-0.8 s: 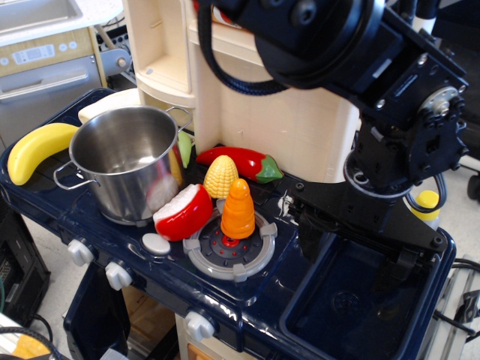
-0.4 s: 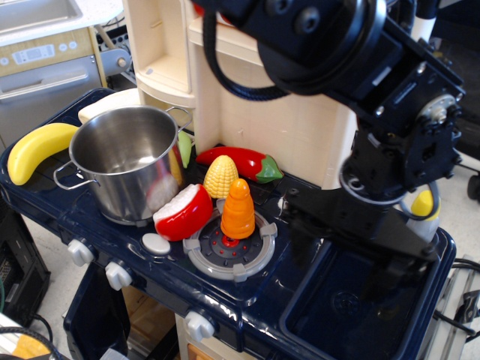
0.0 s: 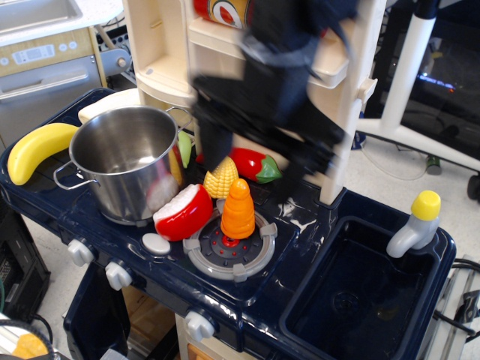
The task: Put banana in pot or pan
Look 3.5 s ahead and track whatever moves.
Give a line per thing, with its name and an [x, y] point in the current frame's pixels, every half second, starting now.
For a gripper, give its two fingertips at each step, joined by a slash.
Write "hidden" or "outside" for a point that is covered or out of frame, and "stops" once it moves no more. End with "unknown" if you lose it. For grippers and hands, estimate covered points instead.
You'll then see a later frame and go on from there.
yellow toy banana: [40, 147] [40, 147] [40, 147] [39, 148] [39, 150] [42, 148] [59, 132] [77, 116]
black robot gripper: [211, 170]/[282, 201] [131, 137]/[177, 160] [51, 103]/[73, 120] [48, 115]/[70, 132] [46, 127]/[67, 144] [46, 134]/[68, 151] [60, 122]/[87, 138] [74, 110]/[106, 125]

